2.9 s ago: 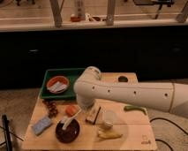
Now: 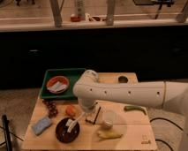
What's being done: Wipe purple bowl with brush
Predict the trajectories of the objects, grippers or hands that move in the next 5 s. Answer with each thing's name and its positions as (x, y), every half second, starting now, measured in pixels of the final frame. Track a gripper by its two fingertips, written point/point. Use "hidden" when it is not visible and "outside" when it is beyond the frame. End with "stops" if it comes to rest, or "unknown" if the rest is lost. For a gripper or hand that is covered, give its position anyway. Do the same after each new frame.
white brush: (80, 117) (74, 120) (71, 120) (73, 119) (75, 118) (70, 119) (74, 122) (79, 122) (76, 119) (71, 123) (78, 124)
robot's right gripper: (87, 116)/(86, 114) (79, 114)/(79, 113) (77, 122)/(76, 121) (87, 123)/(87, 121) (83, 114)/(82, 113) (74, 114)/(73, 113) (79, 121)/(78, 120) (87, 118)/(87, 117) (81, 113)/(80, 112) (75, 118)/(74, 117) (84, 121)/(83, 120)

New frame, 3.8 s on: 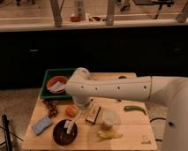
white brush: (78, 118) (73, 122) (74, 124) (79, 122) (75, 117) (71, 118) (75, 119) (76, 119) (74, 118) (73, 118) (72, 119)
robot's right gripper: (84, 114)/(83, 113) (76, 115)/(75, 114) (79, 122)/(79, 121) (86, 117)/(86, 116) (81, 112)/(80, 111) (75, 117)/(74, 116) (83, 121)/(82, 120) (82, 115)/(81, 114) (77, 115)/(76, 114) stops

